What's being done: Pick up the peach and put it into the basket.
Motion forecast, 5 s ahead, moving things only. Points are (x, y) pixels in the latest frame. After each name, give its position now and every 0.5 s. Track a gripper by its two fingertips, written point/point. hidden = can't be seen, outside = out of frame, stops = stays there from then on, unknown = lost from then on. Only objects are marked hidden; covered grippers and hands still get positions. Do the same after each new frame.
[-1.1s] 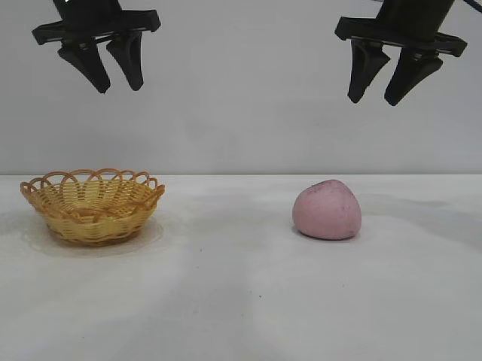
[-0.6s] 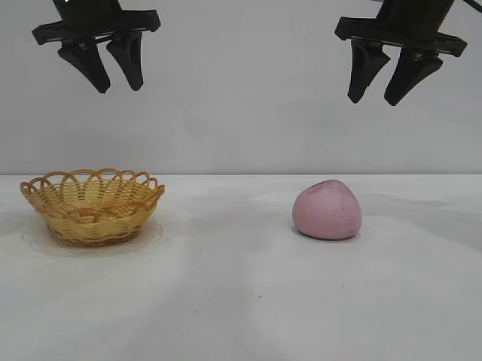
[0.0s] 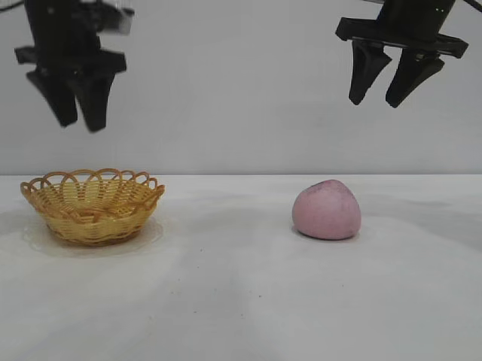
yellow wicker basket: (93, 208) (109, 204) (127, 202) (152, 205) (177, 208) (183, 209) stops
left gripper: (66, 126)/(95, 132) (71, 162)/(88, 165) (75, 191)/(87, 190) (76, 198)/(99, 191) (77, 204)/(111, 192) (36, 157)/(90, 147) outside outside outside outside outside
right gripper: (355, 105)/(393, 107) (356, 105)/(394, 108) (356, 106)/(395, 109) (357, 108)/(395, 111) (358, 109)/(396, 113) (352, 109)/(390, 114) (349, 109)/(388, 115) (343, 112)/(382, 120) (338, 117)/(377, 126) (337, 122)/(376, 132) (335, 147)/(367, 152)

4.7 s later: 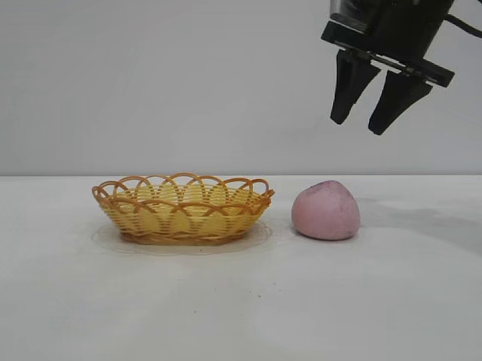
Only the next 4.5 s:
pink peach: (327, 211) (329, 207) (311, 156) (201, 171) (184, 194) (180, 199) stops
right gripper: (337, 124)/(377, 135) (334, 164)/(360, 166) (308, 148)/(325, 143) (202, 166)/(219, 160) (175, 163)/(215, 167) (315, 150)/(362, 151) (414, 117)/(461, 118) outside outside outside

